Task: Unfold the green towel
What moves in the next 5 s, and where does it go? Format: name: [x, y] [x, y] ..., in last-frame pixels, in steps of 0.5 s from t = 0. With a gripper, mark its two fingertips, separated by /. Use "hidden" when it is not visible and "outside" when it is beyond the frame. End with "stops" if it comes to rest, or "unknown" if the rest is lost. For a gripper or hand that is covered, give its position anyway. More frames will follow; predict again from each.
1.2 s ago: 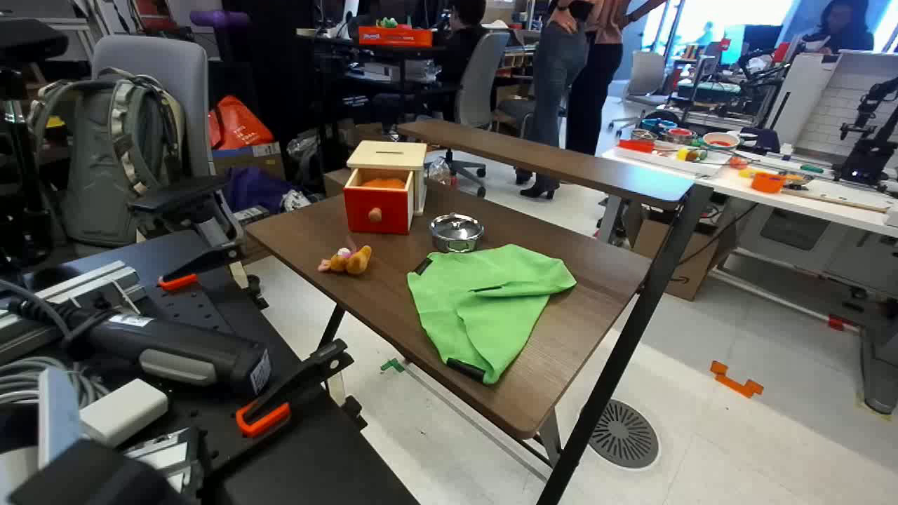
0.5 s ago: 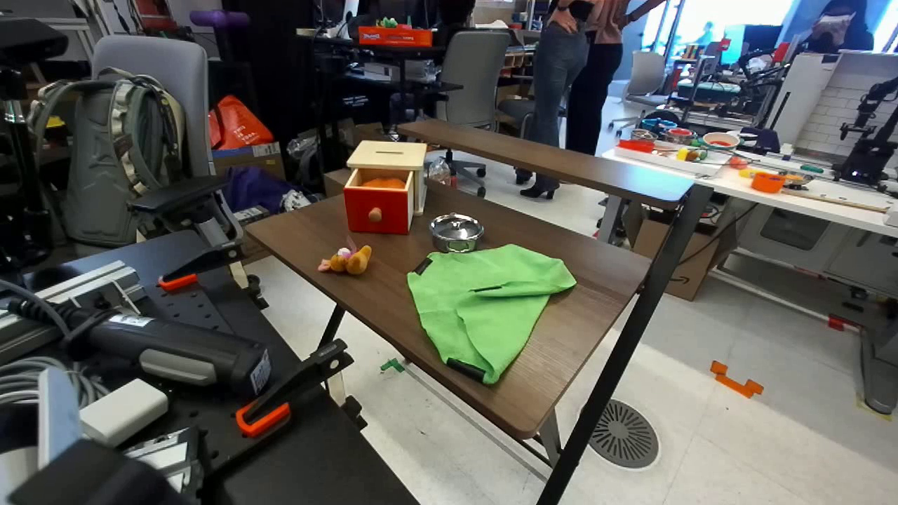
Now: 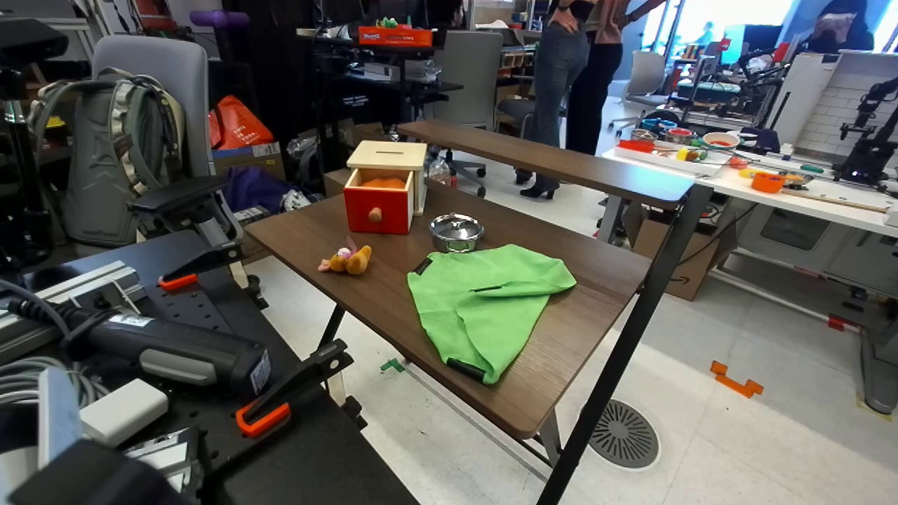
gripper: [350, 21]/[296, 25] [403, 117]/[353, 101] [458, 202]/[412, 174] [474, 237]/[429, 206] [464, 248]/[421, 217] [465, 277]/[423, 244] [471, 304]/[431, 270] [479, 317]/[440, 282] [490, 317]/[453, 284] [489, 310]/[454, 279] [477, 306]/[463, 294]

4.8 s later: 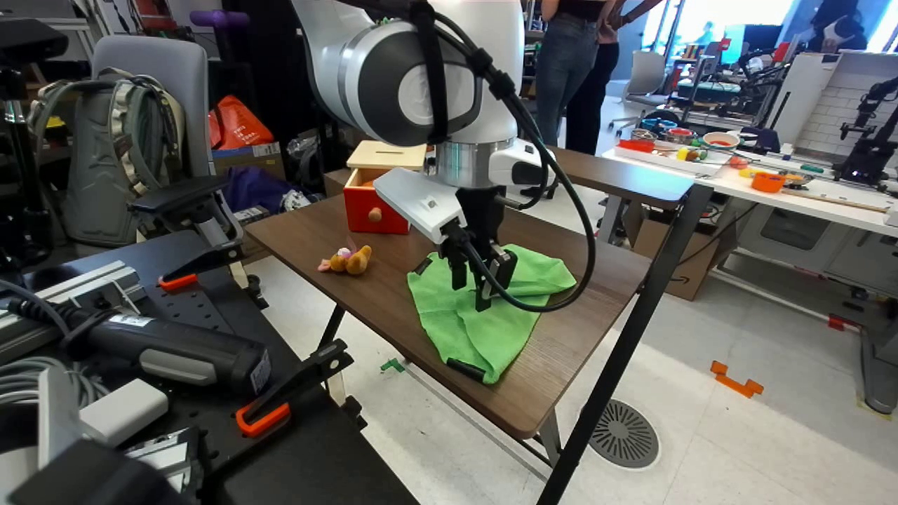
green towel: [487, 303] [486, 304] [484, 304] [484, 304] [484, 304] [487, 305] [490, 307] [496, 313] [501, 321] [507, 327] [511, 330]
gripper: [482, 307]/[460, 288] [464, 308]/[463, 306] [464, 313]/[459, 308] [473, 319]/[450, 297] [462, 310]/[459, 307] [473, 297]/[472, 297] [521, 275]/[520, 274] [549, 307]/[548, 307] [568, 343]/[567, 342] [571, 366]/[562, 354] [575, 391]/[539, 347]

